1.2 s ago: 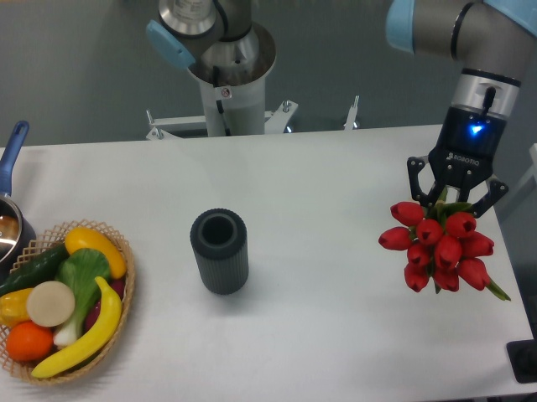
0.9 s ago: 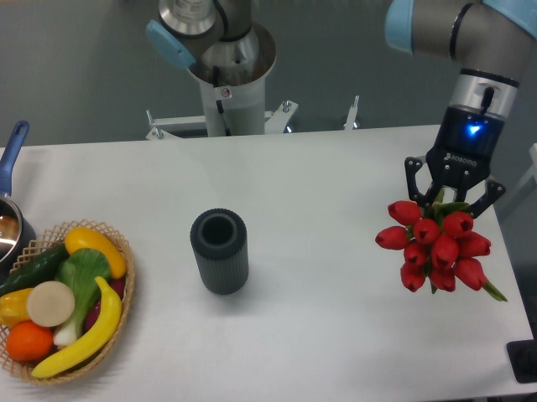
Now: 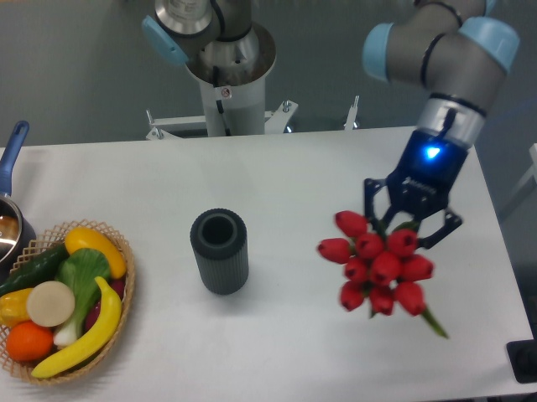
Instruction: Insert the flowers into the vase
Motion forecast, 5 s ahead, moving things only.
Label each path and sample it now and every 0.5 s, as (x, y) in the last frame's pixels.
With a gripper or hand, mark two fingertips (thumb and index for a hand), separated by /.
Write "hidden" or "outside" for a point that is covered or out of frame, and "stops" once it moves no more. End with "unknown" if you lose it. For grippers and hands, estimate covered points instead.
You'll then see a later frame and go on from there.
red tulip bouquet: (380, 262) (298, 239) (228, 163) (189, 120) (190, 136) (192, 154) (203, 175) (212, 191) (218, 203) (221, 209) (225, 214)
gripper: (404, 263)/(381, 253) (312, 271)/(293, 256) (240, 201)/(223, 184) (194, 156)/(179, 140) (196, 174)/(181, 157) (193, 187)/(179, 169) (203, 205)/(189, 186) (212, 217)/(198, 199) (216, 224)/(202, 207) (219, 230)/(205, 212) (222, 233)/(207, 215)

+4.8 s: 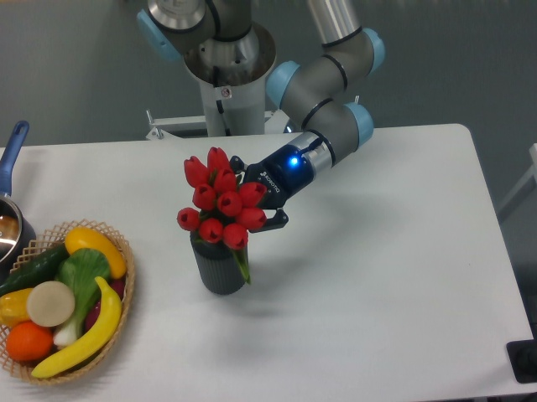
red tulip bouquet: (223, 214) (227, 215) (230, 215) (229, 213) (224, 211) (222, 211) (215, 207) (209, 207) (207, 208) (207, 208) (198, 212)
thin dark pen: hidden hidden hidden hidden hidden hidden hidden hidden hidden (250, 310) (239, 295)
human hand: outside outside outside outside outside outside outside outside outside (205, 316)/(263, 283) (195, 302)/(251, 270)
gripper: (222, 233)/(208, 216) (228, 235)/(208, 212) (243, 242)/(210, 205) (248, 242)/(212, 203) (252, 239)/(216, 203) (266, 232)/(228, 199) (289, 220)/(247, 191) (305, 209)/(262, 184) (392, 195)/(343, 179) (534, 138)/(474, 136) outside/(509, 88)

